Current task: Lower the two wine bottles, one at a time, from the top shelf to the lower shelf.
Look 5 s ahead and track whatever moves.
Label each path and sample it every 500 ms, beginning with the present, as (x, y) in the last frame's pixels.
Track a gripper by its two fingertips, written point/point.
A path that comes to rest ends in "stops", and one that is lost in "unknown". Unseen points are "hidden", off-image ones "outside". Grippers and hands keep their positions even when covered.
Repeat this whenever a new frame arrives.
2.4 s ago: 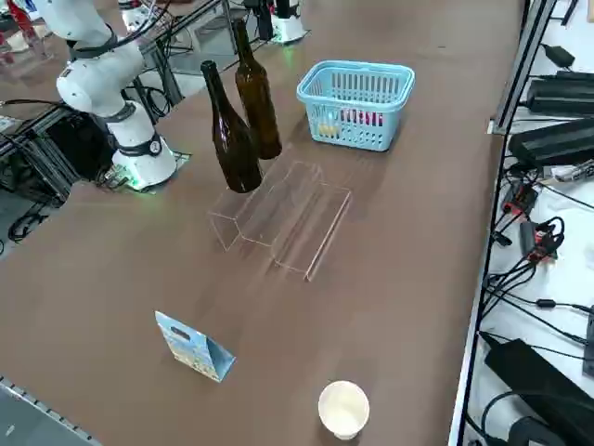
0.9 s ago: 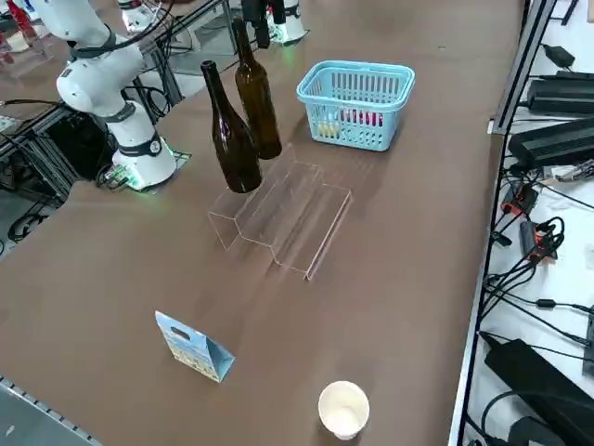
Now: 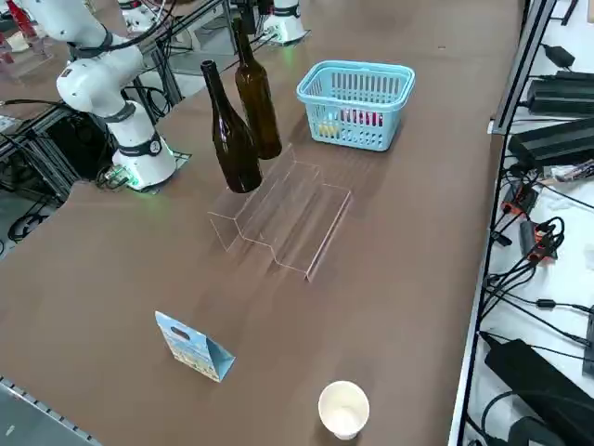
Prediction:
slim amber wine bottle: (257, 98) (257, 98) (257, 98) (257, 98) (257, 98) (257, 98) (257, 98) (258, 98) (258, 98) (267, 97) (298, 95)
gripper: (250, 33)/(266, 14) (246, 40)/(261, 22) (236, 45)/(251, 27) (234, 49)/(249, 33) (238, 50)/(252, 34) (238, 51)/(251, 37) (238, 54)/(249, 40) (239, 54)/(248, 43) (240, 53)/(247, 45) (248, 50)/(254, 42) (288, 49)/(291, 41)

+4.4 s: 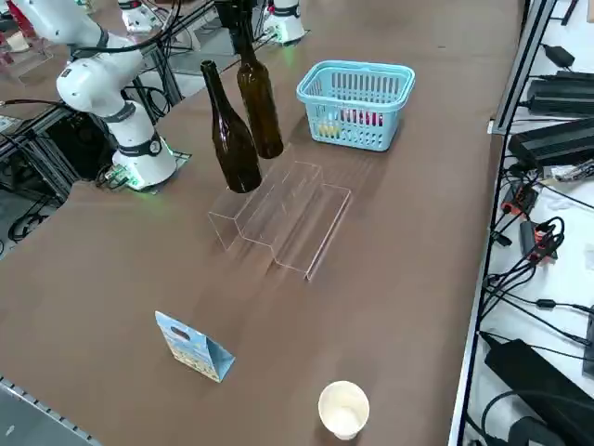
slim amber wine bottle: (259, 98) (290, 95) (305, 109) (314, 128) (323, 147) (323, 153) stops
gripper: (243, 52)/(249, 44) (276, 46)/(281, 38) (313, 75)/(315, 66) (330, 101)/(331, 91) (324, 112)/(326, 102) (321, 118)/(322, 108) (321, 122)/(323, 112) (319, 121)/(322, 104) (307, 99)/(312, 77) (271, 62)/(281, 42) (223, 51)/(241, 30)

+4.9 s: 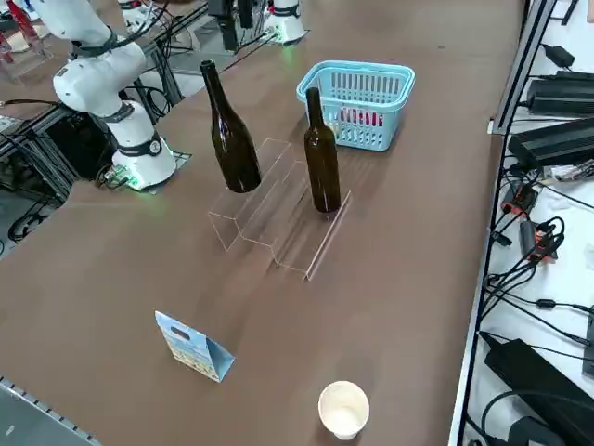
wide dark brown wine bottle: (232, 138) (232, 138) (232, 138) (232, 138) (232, 138) (232, 138) (232, 138) (233, 138) (234, 138) (241, 133) (256, 142)
gripper: (234, 48)/(250, 28) (209, 66)/(228, 46) (208, 86)/(227, 65) (206, 95)/(224, 74) (204, 98)/(221, 79) (204, 98)/(218, 82) (204, 97)/(212, 87) (205, 96)/(213, 87) (205, 95)/(214, 86) (209, 88)/(216, 79) (227, 90)/(232, 80)

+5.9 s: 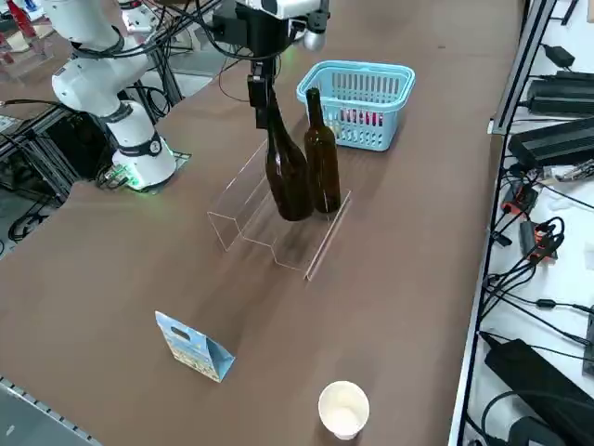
wide dark brown wine bottle: (285, 166) (291, 174) (297, 183) (300, 192) (299, 200) (298, 209) (298, 213) stops
gripper: (263, 126)/(266, 115) (270, 136)/(273, 124) (277, 146)/(279, 135) (283, 156)/(285, 144) (281, 171)/(283, 159) (283, 178)/(284, 166) (283, 184)/(285, 172) (283, 186)/(285, 168) (282, 182)/(286, 152) (285, 144)/(289, 115) (281, 87)/(292, 59)

